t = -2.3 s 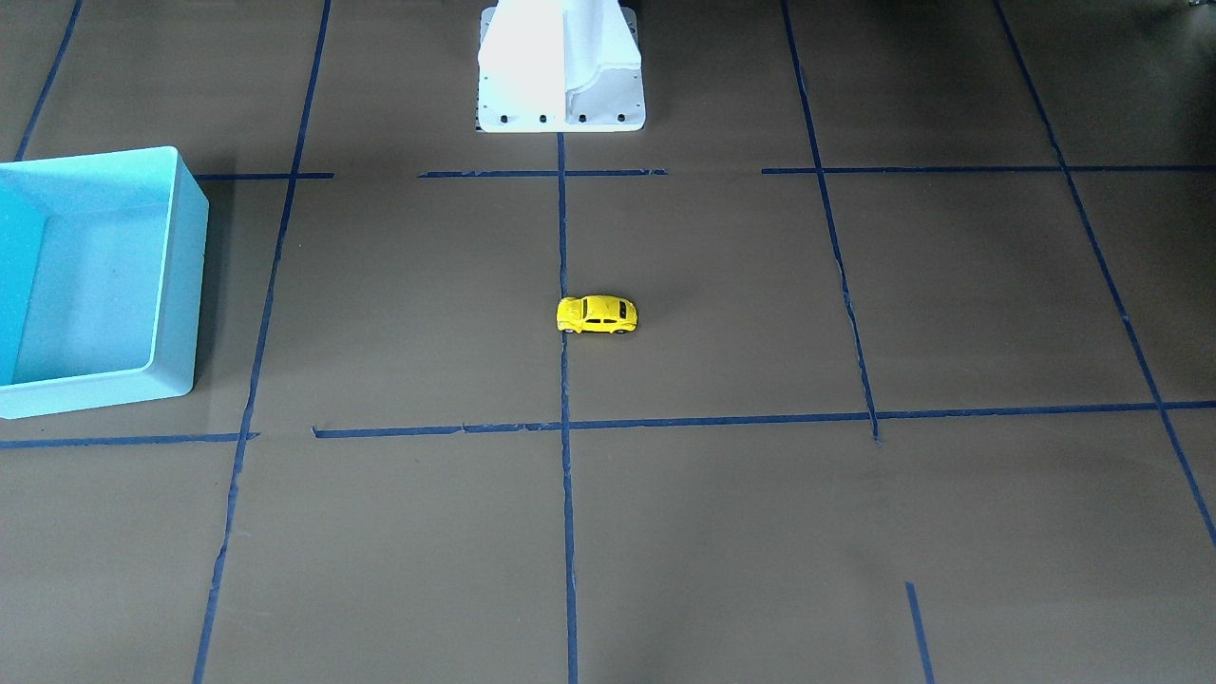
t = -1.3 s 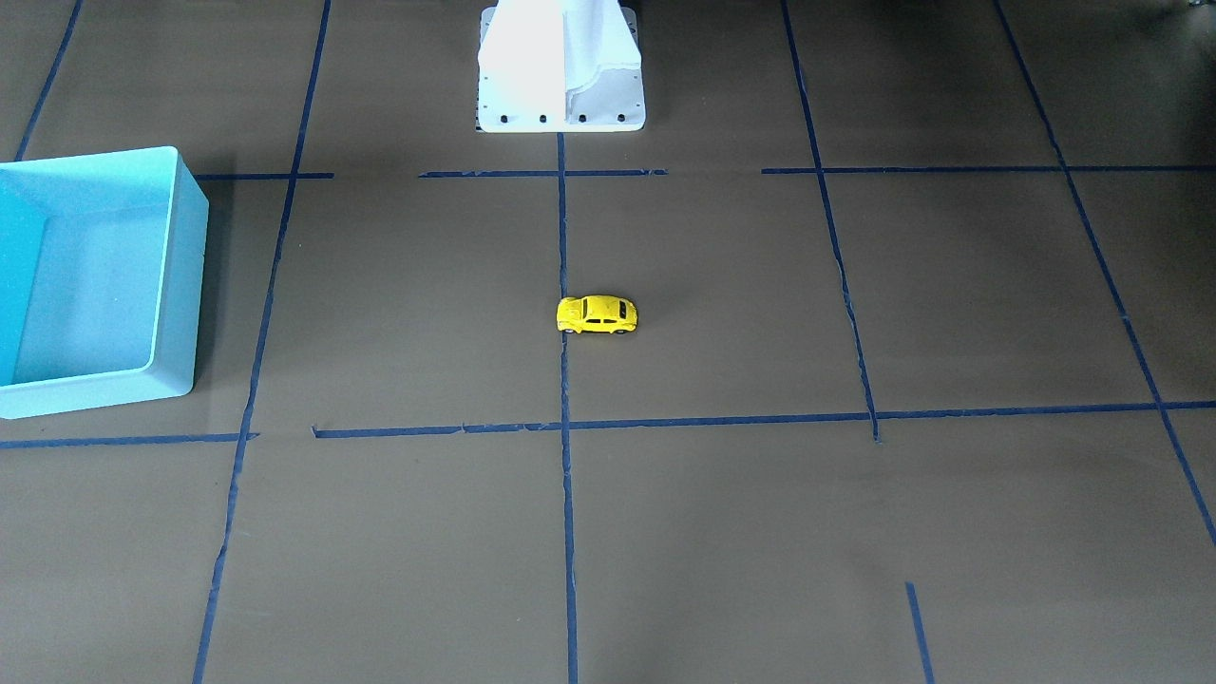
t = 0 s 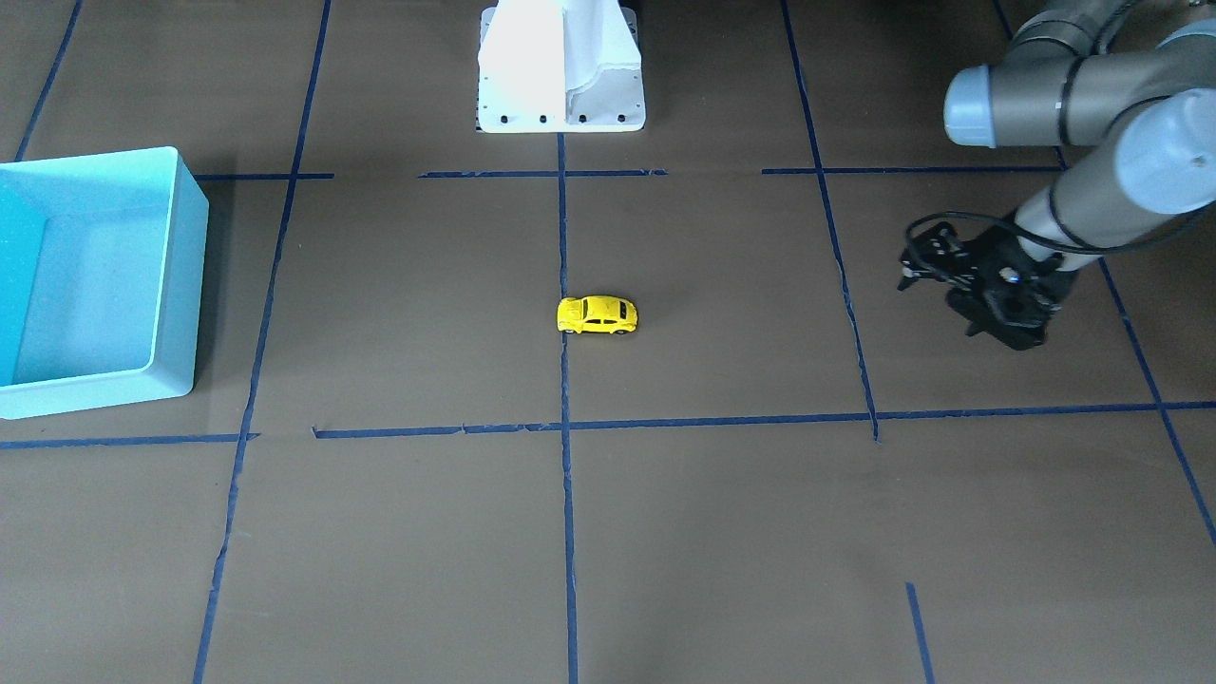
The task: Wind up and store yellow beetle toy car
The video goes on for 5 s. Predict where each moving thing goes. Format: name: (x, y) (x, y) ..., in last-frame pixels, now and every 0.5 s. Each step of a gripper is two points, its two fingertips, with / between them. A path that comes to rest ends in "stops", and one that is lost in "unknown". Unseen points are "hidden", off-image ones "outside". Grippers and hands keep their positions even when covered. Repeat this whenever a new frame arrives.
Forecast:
yellow beetle toy car: (597, 315) (597, 315) (597, 315) (597, 315) (597, 315) (597, 315) (597, 315) (589, 315) (576, 314) (564, 313) (555, 320)
robot's left gripper: (963, 329)/(899, 287) (770, 308)/(724, 253) (593, 267)/(563, 203) (532, 276)/(520, 212) (545, 306)/(552, 245) (570, 329)/(573, 270) (573, 337)/(577, 281) (574, 336)/(576, 299) (570, 338)/(573, 308) (537, 331)/(539, 300) (514, 333)/(517, 302)

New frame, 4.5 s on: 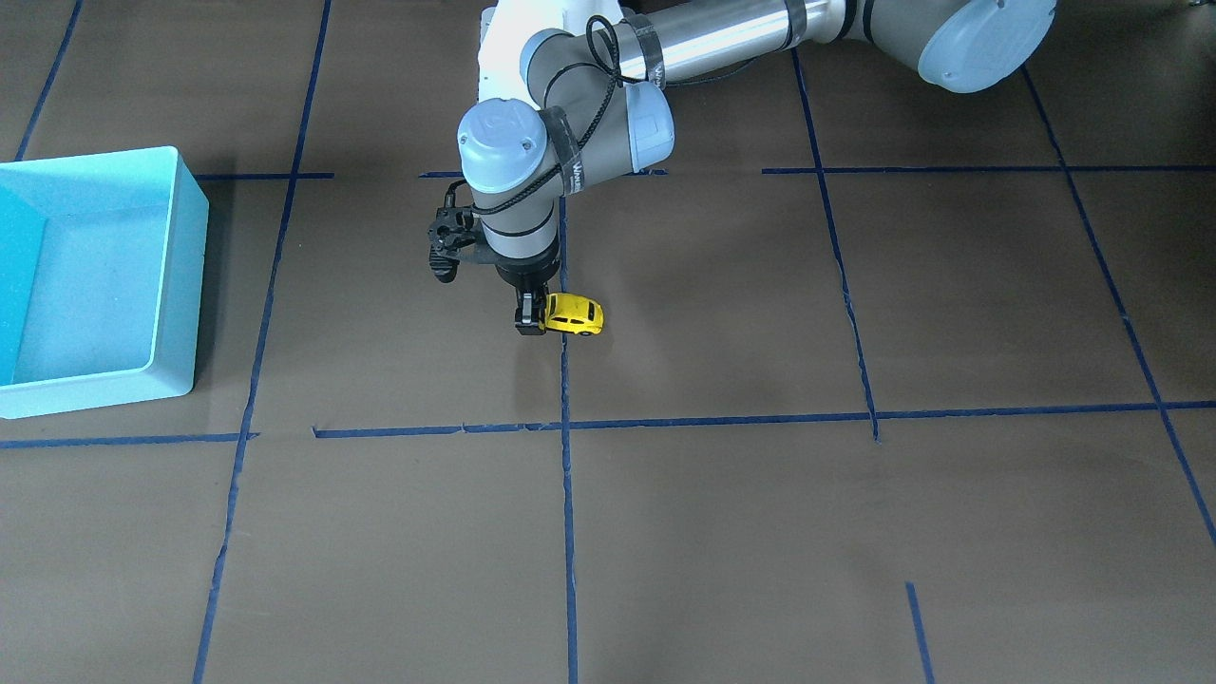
yellow beetle toy car: (564, 313) (555, 320) (554, 327) (569, 332) (586, 335) (603, 336) (621, 338) (637, 336) (652, 332) (670, 332) (688, 332)
robot's left gripper: (537, 331)/(539, 300) (514, 333)/(517, 302) (531, 344)/(533, 313) (547, 351)/(548, 319) (560, 356)/(560, 324) (582, 356)/(581, 324) (599, 357)/(598, 325) (618, 354)/(616, 323) (629, 352)/(627, 320) (648, 355)/(646, 324) (665, 352)/(664, 321)

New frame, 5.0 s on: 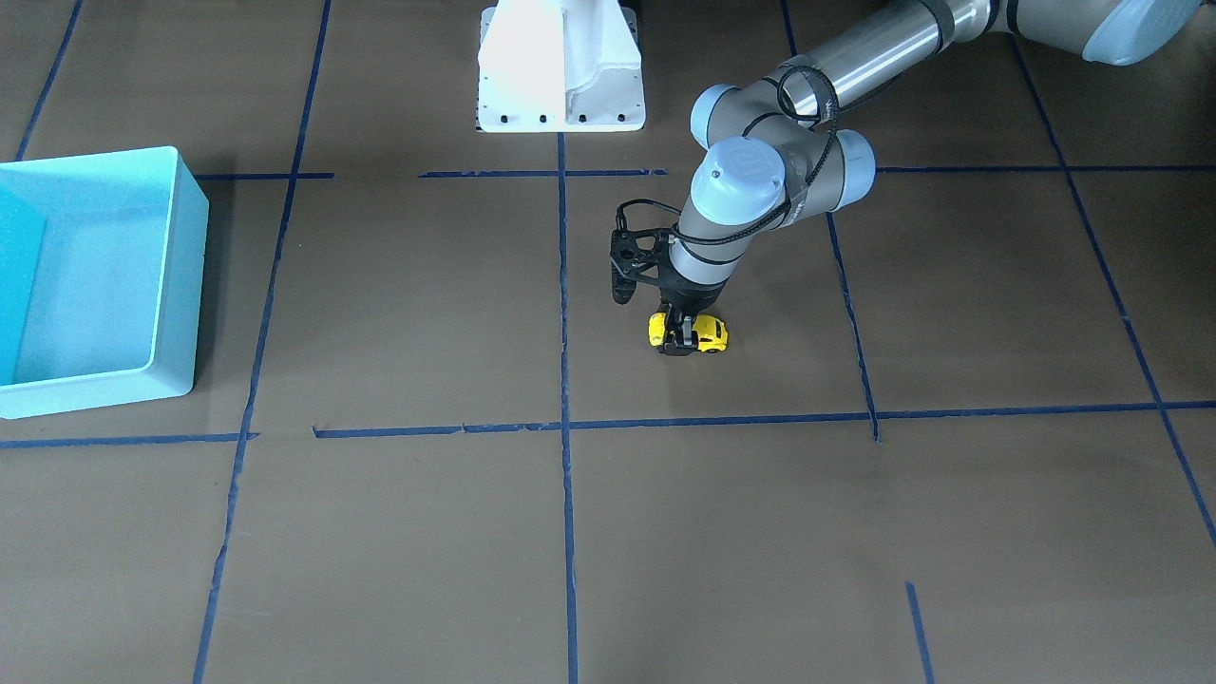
yellow beetle toy car: (688, 332) (645, 326) (603, 319) (456, 303) (312, 287) (280, 283) (247, 279) stops
robot's left gripper: (665, 352)/(664, 321) (667, 349)/(665, 318) (670, 357)/(668, 301) (672, 359)/(669, 301) (689, 362)/(683, 304) (725, 369)/(713, 311) (783, 399)/(762, 340) (907, 413)/(869, 353) (1107, 380)/(1046, 329) outside/(1204, 290) outside
robot's right gripper: outside outside outside outside outside outside outside outside (104, 208)/(34, 262) (211, 216)/(169, 273) (240, 215)/(218, 272)

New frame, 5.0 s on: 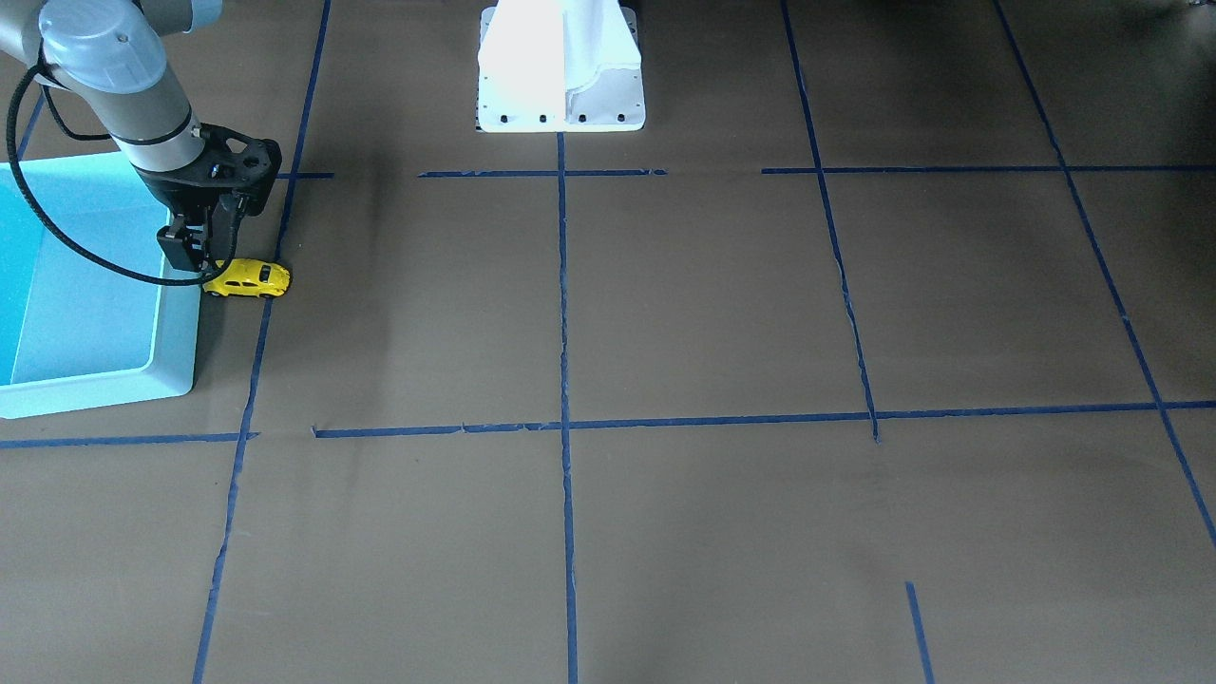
yellow beetle toy car: (247, 279) (247, 279) (246, 278) (246, 275) (222, 270) (152, 258) (82, 247) (70, 261) (87, 289) (93, 291) (99, 293)
robot's right gripper: (240, 215)/(218, 272) (253, 230)/(235, 285) (257, 241)/(240, 295) (261, 254)/(249, 294) (256, 249)/(247, 275) (206, 219)/(194, 247) (81, 217)/(71, 248) (68, 261)/(58, 291) (94, 277)/(87, 305) (108, 284)/(101, 312) (114, 261)/(102, 313)

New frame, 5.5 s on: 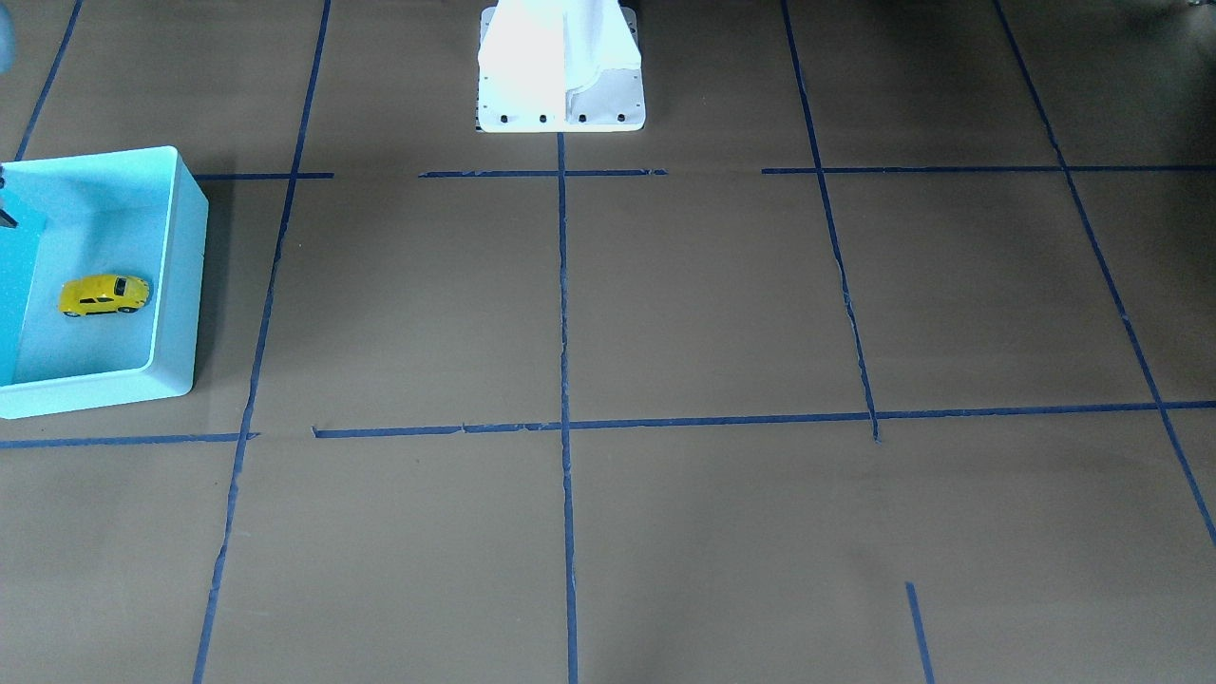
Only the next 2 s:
robot's right gripper: (12, 233)/outside outside outside outside outside

